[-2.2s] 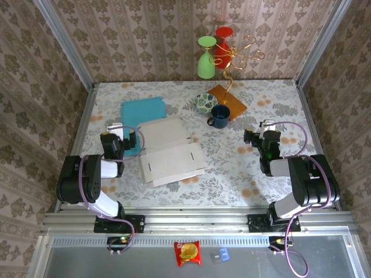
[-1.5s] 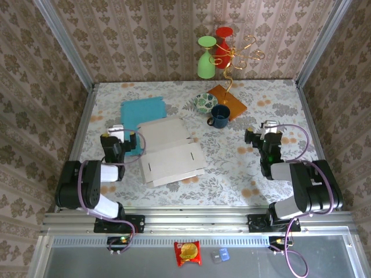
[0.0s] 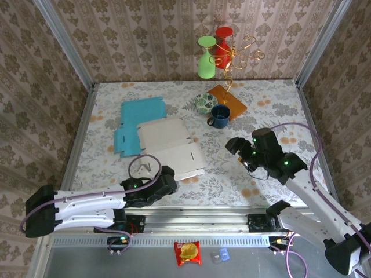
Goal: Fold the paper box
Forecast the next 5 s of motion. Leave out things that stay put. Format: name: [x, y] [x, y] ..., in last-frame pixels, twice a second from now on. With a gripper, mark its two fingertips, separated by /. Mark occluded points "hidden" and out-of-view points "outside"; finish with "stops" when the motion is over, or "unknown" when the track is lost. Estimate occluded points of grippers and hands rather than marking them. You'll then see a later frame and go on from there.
white cardboard box blank: [170, 151] [170, 150] [171, 145] [171, 141] [172, 138] [173, 136] [174, 136] [175, 133] [178, 124] [193, 121] [220, 128]
robot's left gripper: [161, 183]/[169, 171] [161, 184]/[168, 173] [163, 182]/[168, 174] [166, 172]/[166, 171] [169, 165]/[169, 165] [171, 162]/[171, 162] [172, 161]/[172, 161] [171, 160]/[171, 160] [150, 152]/[152, 140] [117, 134]/[123, 125] [131, 131]/[140, 122]
robot's right gripper: [227, 146]/[238, 158] [224, 146]/[233, 158] [222, 148]/[232, 160] [222, 150]/[231, 162] [206, 161]/[211, 171] [188, 157]/[191, 165] [184, 152]/[185, 157] [183, 151]/[183, 151] [182, 119]/[182, 120] [189, 101]/[189, 102] [225, 116]/[225, 116]

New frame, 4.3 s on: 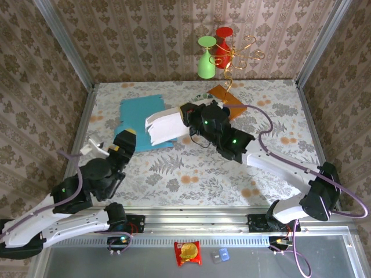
white cardboard box blank: [181, 121] [210, 120] [235, 140] [231, 147] [228, 146] [227, 148] [226, 150] [225, 152] [225, 153] [225, 156] [226, 157]
robot's left gripper: [128, 141]/[133, 131] [118, 131]/[126, 123] [154, 132]/[163, 124] [193, 117]/[203, 109] [204, 122]/[212, 115] [208, 122]/[212, 118] [198, 126]/[206, 118] [205, 130]/[210, 125] [201, 130]/[209, 123] [174, 143]/[179, 139] [172, 148]/[175, 146]
robot's right gripper: [181, 107]/[181, 107] [212, 107]/[212, 108] [237, 116]/[237, 116] [235, 119]/[235, 120] [233, 119]/[233, 119] [230, 122]/[230, 122] [229, 123]/[229, 124] [229, 124]/[229, 124] [229, 127]/[229, 127] [231, 127]/[231, 127] [223, 129]/[223, 130]

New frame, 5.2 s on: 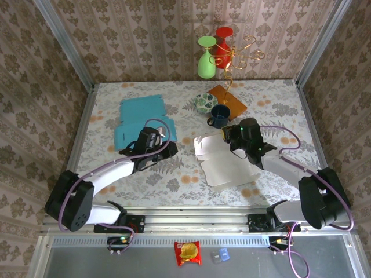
robot's left gripper: [173, 149]/[177, 148] [187, 148]/[192, 149] [193, 150]/[197, 152] [199, 149]/[203, 151] [200, 150]/[203, 152] [201, 149]/[205, 152] [200, 147]/[205, 150] [200, 143]/[206, 147] [200, 144]/[206, 147] [196, 150]/[207, 156] [194, 149]/[203, 155]

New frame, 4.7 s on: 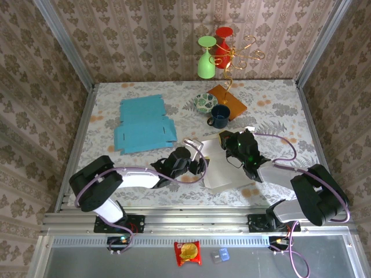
white cardboard box blank: [226, 159] [226, 159] [226, 159] [226, 159] [226, 159] [226, 159] [225, 158] [225, 158] [226, 158] [225, 157] [222, 148]
robot's left gripper: [196, 151]/[207, 158] [184, 147]/[190, 151] [189, 151]/[194, 155] [197, 148]/[202, 152] [199, 146]/[205, 150] [200, 146]/[204, 148] [201, 144]/[203, 145] [202, 143]/[202, 144] [202, 143]/[204, 144] [202, 142]/[202, 142] [195, 132]/[196, 132]
robot's right gripper: [220, 133]/[220, 133] [220, 133]/[220, 133] [220, 133]/[220, 133] [220, 133]/[220, 133] [220, 133]/[220, 133] [221, 133]/[221, 134] [221, 133]/[221, 133] [222, 133]/[222, 133] [223, 133]/[223, 133] [224, 133]/[224, 139] [245, 108]/[249, 123]

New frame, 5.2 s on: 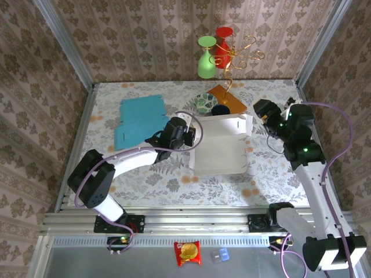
white cardboard box blank: [220, 143] [206, 135] [198, 129] [195, 130] [194, 132] [194, 133] [196, 134] [198, 134] [201, 135] [206, 136] [208, 136]
robot's left gripper: [192, 129]/[193, 129] [183, 126]/[183, 126] [179, 127]/[179, 127] [179, 129]/[179, 129] [178, 129]/[179, 129] [177, 130]/[178, 130] [177, 131]/[177, 131] [177, 130]/[177, 130] [178, 132]/[178, 132] [181, 131]/[181, 131] [180, 131]/[181, 131]
robot's right gripper: [255, 104]/[261, 115] [244, 106]/[249, 111] [230, 101]/[234, 103] [221, 106]/[225, 107] [215, 111]/[219, 111] [213, 115]/[219, 113] [214, 117]/[220, 115] [214, 118]/[221, 116] [220, 120]/[223, 119] [227, 118]/[228, 117] [228, 117]/[228, 116]

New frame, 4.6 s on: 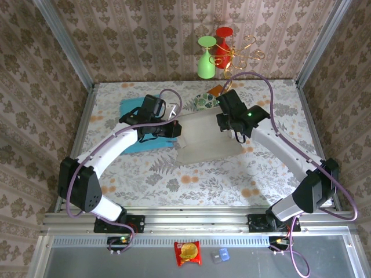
white cardboard box blank: [207, 136] [209, 136] [210, 136] [210, 136] [208, 148] [206, 155] stops
robot's left gripper: [181, 131]/[181, 131] [181, 130]/[182, 130] [184, 129]/[184, 129] [184, 129]/[184, 129] [184, 138]/[186, 138] [185, 147]/[188, 147] [188, 146]/[189, 146] [187, 147]/[188, 147] [187, 147]/[188, 147] [182, 149]/[187, 149] [182, 150]/[188, 150]
robot's right gripper: [227, 118]/[229, 118] [229, 116]/[230, 116] [231, 117]/[233, 117] [232, 117]/[232, 117] [233, 131]/[233, 131] [230, 140]/[230, 140] stops

